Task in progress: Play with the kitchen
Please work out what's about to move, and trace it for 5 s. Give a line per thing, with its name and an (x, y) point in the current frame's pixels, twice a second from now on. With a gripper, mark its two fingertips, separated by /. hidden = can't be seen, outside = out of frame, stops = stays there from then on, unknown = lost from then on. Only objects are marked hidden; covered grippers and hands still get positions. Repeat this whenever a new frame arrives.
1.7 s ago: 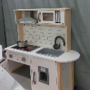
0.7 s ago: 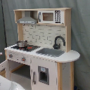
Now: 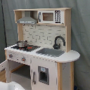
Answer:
white robot gripper: outside outside outside outside outside outside outside outside (0, 51)/(5, 55) (0, 46)/(5, 50) (0, 43)/(6, 45)

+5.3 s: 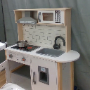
white robot gripper: (0, 40)/(7, 42) (1, 36)/(8, 38) (3, 32)/(11, 33) (6, 29)/(14, 29) (10, 26)/(18, 26) (13, 25)/(22, 25) (17, 23)/(26, 23) (22, 22)/(31, 22) (28, 21)/(36, 22) (30, 19)/(39, 20) (32, 19)/(41, 19)

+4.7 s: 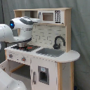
white toy microwave door: (51, 17) (51, 17) (51, 17) (51, 17) (51, 17) (51, 17) (50, 17) (50, 17) (49, 17) stops
white robot gripper: (31, 19)/(40, 19) (33, 19)/(41, 20) (35, 19)/(43, 20) (36, 19)/(44, 19) (36, 18)/(43, 19) (39, 18)/(40, 18) (38, 18)/(39, 18) (37, 18)/(39, 18) (36, 18)/(38, 18) (34, 18)/(39, 18) (30, 16)/(36, 16)

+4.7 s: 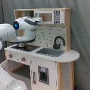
white robot gripper: (33, 18)/(39, 18) (28, 15)/(35, 15) (24, 12)/(31, 12) (18, 10)/(26, 9) (12, 7)/(20, 6) (8, 5)/(17, 5) (4, 3)/(13, 3) (3, 3)/(13, 4) (4, 3)/(13, 5) (5, 4)/(13, 6) (6, 5)/(14, 8)

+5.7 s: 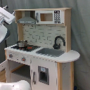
white robot gripper: (7, 7)/(15, 12) (9, 8)/(16, 14) (10, 9)/(17, 16) (13, 9)/(20, 17) (18, 10)/(24, 18) (22, 10)/(28, 19) (23, 10)/(29, 19) (24, 11)/(28, 19) (25, 13)/(28, 18) (27, 14)/(29, 18) (31, 15)/(32, 17)

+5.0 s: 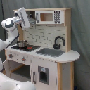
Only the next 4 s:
white toy microwave door: (50, 17) (49, 17) (49, 17) (48, 18) (48, 18) (49, 18) (49, 19) (50, 19) (51, 19)
white robot gripper: (31, 15)/(32, 17) (35, 16)/(35, 17) (36, 16)/(36, 17) (35, 17)/(36, 18) (35, 17)/(36, 18) (36, 17)/(36, 18) (36, 16)/(36, 18) (37, 17)/(37, 19) (40, 18)/(40, 19)

